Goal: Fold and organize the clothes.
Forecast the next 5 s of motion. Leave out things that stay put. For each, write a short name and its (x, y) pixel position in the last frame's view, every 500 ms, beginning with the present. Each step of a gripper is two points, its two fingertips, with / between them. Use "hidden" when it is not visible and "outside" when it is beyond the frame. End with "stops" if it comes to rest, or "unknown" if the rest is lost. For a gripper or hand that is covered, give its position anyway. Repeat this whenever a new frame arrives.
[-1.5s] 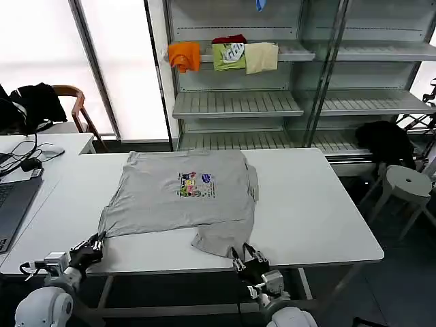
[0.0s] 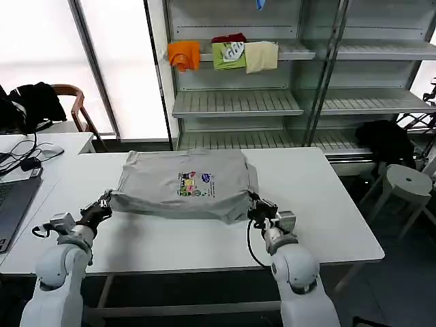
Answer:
gray printed shirt: (185, 184) (185, 180) (185, 177) (186, 177) (186, 177) (187, 176) (187, 177) (186, 183) (184, 192) (180, 207) (179, 212)
robot's left gripper: (109, 190)/(109, 190) (110, 180)/(110, 180) (113, 178)/(113, 178) (102, 178)/(122, 174) (100, 189)/(122, 187) (107, 196)/(116, 196) (117, 199)/(117, 199) (114, 201)/(114, 201) (105, 212)/(105, 212) (96, 237)/(96, 237) (82, 250)/(108, 249)
robot's right gripper: (248, 183)/(248, 183) (244, 170)/(244, 170) (237, 165)/(256, 162) (241, 157)/(261, 155) (238, 176)/(257, 174) (249, 190)/(249, 190) (248, 192)/(248, 192) (249, 194)/(249, 194) (249, 208)/(249, 208) (252, 224)/(252, 224) (243, 239)/(267, 231)

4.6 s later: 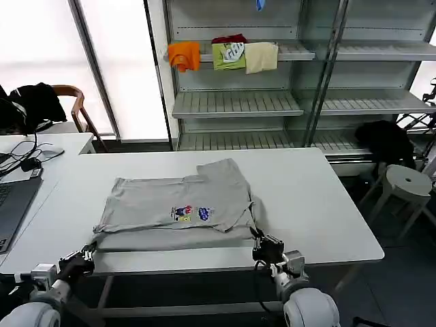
gray printed shirt: (178, 211) (179, 212) (179, 214) (180, 216) (180, 216) (180, 216) (180, 216) (178, 215) (174, 215) (170, 219) (170, 225)
robot's left gripper: (95, 241)/(95, 241) (81, 250)/(107, 249) (81, 225)/(107, 224) (105, 188)/(127, 188) (109, 176)/(129, 176) (105, 181)/(125, 181) (118, 185)/(118, 185) (121, 186)/(121, 186) (114, 177)/(114, 177) (105, 181)/(105, 181) (111, 193)/(111, 193)
robot's right gripper: (252, 227)/(252, 227) (245, 237)/(269, 230) (248, 206)/(272, 201) (230, 172)/(250, 167) (227, 168)/(245, 164) (226, 171)/(243, 167) (232, 174)/(232, 174) (230, 174)/(230, 174) (226, 169)/(226, 169) (221, 174)/(221, 174) (232, 180)/(232, 180)

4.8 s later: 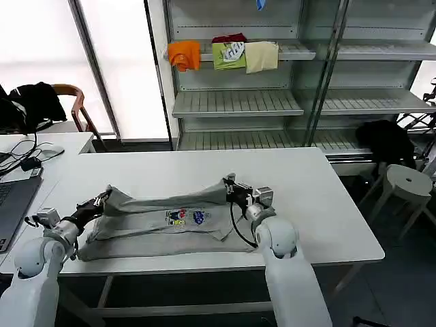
gray printed shirt: (170, 223) (170, 227) (171, 229) (172, 230) (172, 230) (172, 230) (172, 230) (172, 230) (173, 230) (172, 230) (146, 225)
robot's left gripper: (109, 189)/(109, 189) (108, 194)/(108, 194) (110, 203)/(110, 203) (106, 209)/(110, 209) (101, 212)/(106, 212) (83, 214)/(105, 215) (79, 225)/(102, 222) (80, 229)/(104, 224) (94, 227)/(98, 226) (101, 226)/(101, 226) (79, 209)/(79, 209)
robot's right gripper: (225, 177)/(225, 177) (233, 191)/(233, 191) (234, 205)/(234, 205) (228, 212)/(249, 205) (238, 217)/(258, 209) (248, 213)/(269, 205) (252, 181)/(276, 177) (249, 176)/(273, 173) (249, 177)/(273, 173) (249, 178)/(273, 175) (253, 179)/(277, 176)

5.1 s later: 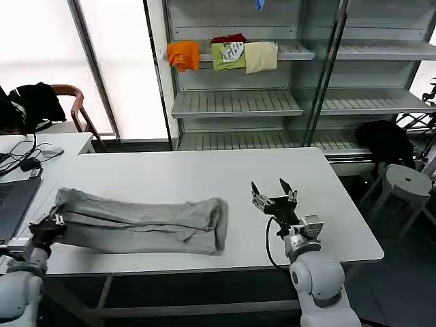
gray printed shirt: (140, 224) (133, 224) (125, 223) (127, 225) (128, 226) (129, 227) (129, 227) (129, 227) (129, 227) (129, 227) (111, 222)
robot's left gripper: (69, 205)/(69, 205) (16, 182)/(16, 182) (97, 185)/(97, 185) (150, 203)/(152, 203) (162, 211)/(184, 216) (168, 214)/(190, 218) (109, 196)/(132, 197) (80, 212)/(103, 210) (91, 219)/(96, 219) (102, 223)/(102, 223) (96, 215)/(96, 215)
robot's right gripper: (254, 180)/(278, 176) (254, 184)/(277, 181) (258, 188)/(281, 186) (257, 190)/(280, 187) stops

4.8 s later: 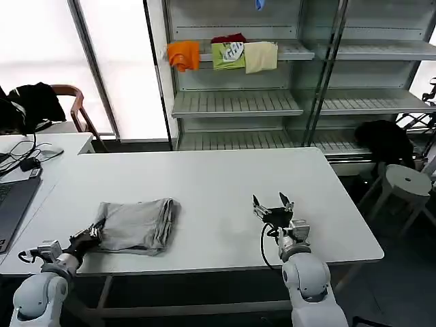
gray printed shirt: (129, 226) (79, 214) (40, 197) (92, 207) (143, 207) (166, 209) (167, 209) (167, 209) (168, 210) (176, 211) (195, 213)
robot's left gripper: (103, 221)/(104, 221) (55, 201)/(55, 201) (10, 163)/(10, 163) (102, 186)/(102, 186) (167, 191)/(173, 193) (192, 188)/(214, 192) (162, 175)/(187, 178) (131, 181)/(156, 181) (122, 184)/(148, 183) (119, 185)/(145, 184) (119, 189)/(144, 188)
robot's right gripper: (255, 193)/(277, 190) (257, 192)/(279, 190) (255, 190)/(277, 187) (262, 192)/(285, 190) (264, 192)/(287, 190) (251, 193)/(273, 190) (215, 195)/(235, 194) (200, 209)/(205, 209) (202, 213)/(202, 213) (208, 211)/(208, 211) (224, 206)/(224, 206)

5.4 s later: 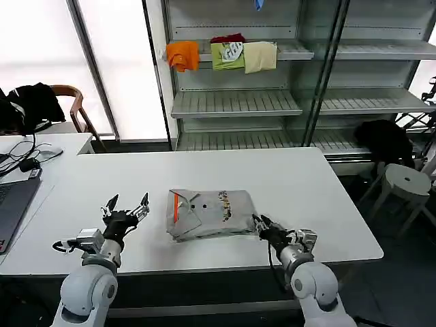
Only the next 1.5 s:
robot's right gripper: (244, 211)/(263, 214) (268, 210)/(291, 207) (304, 207)/(329, 203) (308, 206)/(333, 201)

